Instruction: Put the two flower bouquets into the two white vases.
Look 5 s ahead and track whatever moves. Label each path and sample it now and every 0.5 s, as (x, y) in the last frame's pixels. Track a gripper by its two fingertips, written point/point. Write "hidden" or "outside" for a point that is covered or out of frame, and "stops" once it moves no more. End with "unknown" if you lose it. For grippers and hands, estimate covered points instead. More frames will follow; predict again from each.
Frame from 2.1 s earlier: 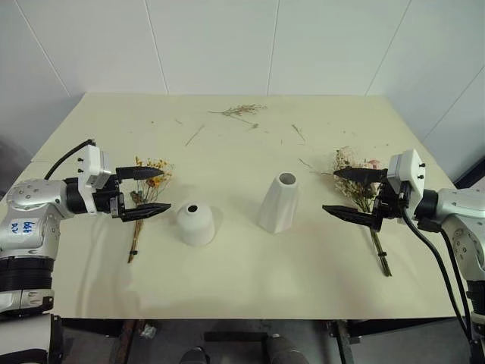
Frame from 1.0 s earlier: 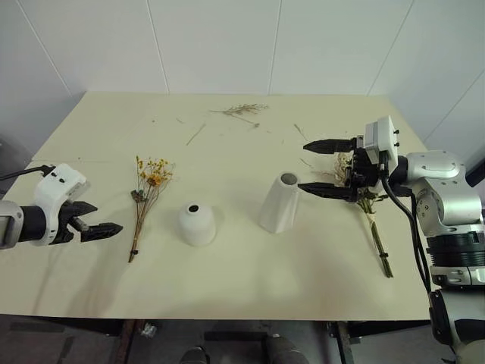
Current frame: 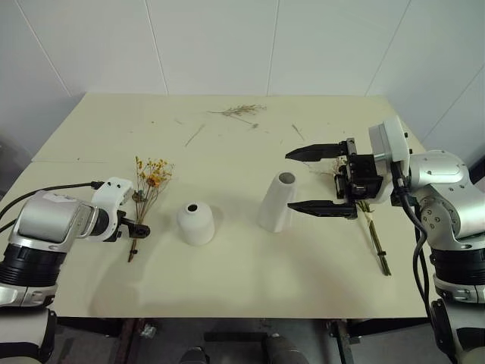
yellow dried flower bouquet: (146, 200) (150, 183) (154, 161) (134, 79) (135, 89) (149, 103) (156, 112) (162, 121) (164, 118) (171, 118) (181, 131)
left gripper: (136, 224)/(149, 231) (139, 211)/(148, 216) (143, 196)/(147, 198) (153, 144)/(156, 146) (171, 159)/(174, 161) (185, 175)/(188, 177) (189, 181)/(192, 183) (192, 182)/(195, 184) (194, 180)/(197, 183) (197, 178)/(200, 180) (199, 182)/(204, 188)
right gripper: (285, 157)/(287, 205) (289, 163)/(292, 212) (295, 172)/(301, 221) (314, 170)/(313, 214) (329, 163)/(322, 204) (334, 163)/(325, 203) (334, 164)/(325, 203) (333, 162)/(322, 201) (331, 161)/(320, 200) stops

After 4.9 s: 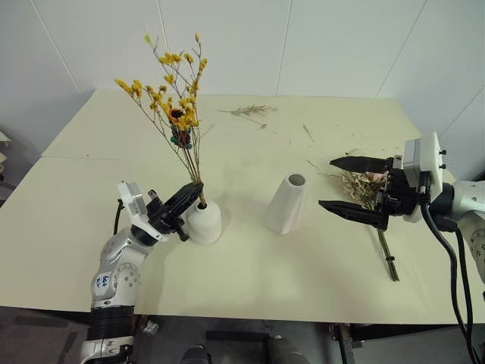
yellow dried flower bouquet: (177, 124) (196, 160) (201, 156) (196, 155) stops
pink rose bouquet: (368, 202) (368, 202) (368, 202) (368, 202) (368, 202) (372, 179) (396, 67) (373, 27) (339, 52) (322, 83) (308, 113)
left gripper: (201, 182)/(204, 184) (190, 184)/(205, 204) (177, 176)/(176, 215) (182, 188)/(179, 231) (183, 196)/(181, 241) (180, 189)/(179, 233) (178, 180)/(178, 219) (183, 174)/(185, 210) (186, 170)/(189, 206) (183, 170)/(185, 204) (177, 169)/(179, 204)
right gripper: (329, 162)/(318, 202) (329, 163)/(318, 202) (403, 176)/(377, 199) (387, 200)/(373, 212) (372, 222)/(366, 228) (372, 213)/(367, 218) (369, 136)/(367, 138) (322, 99)/(320, 102) (298, 126)/(296, 130) (321, 150)/(315, 165) (352, 177)/(341, 204)

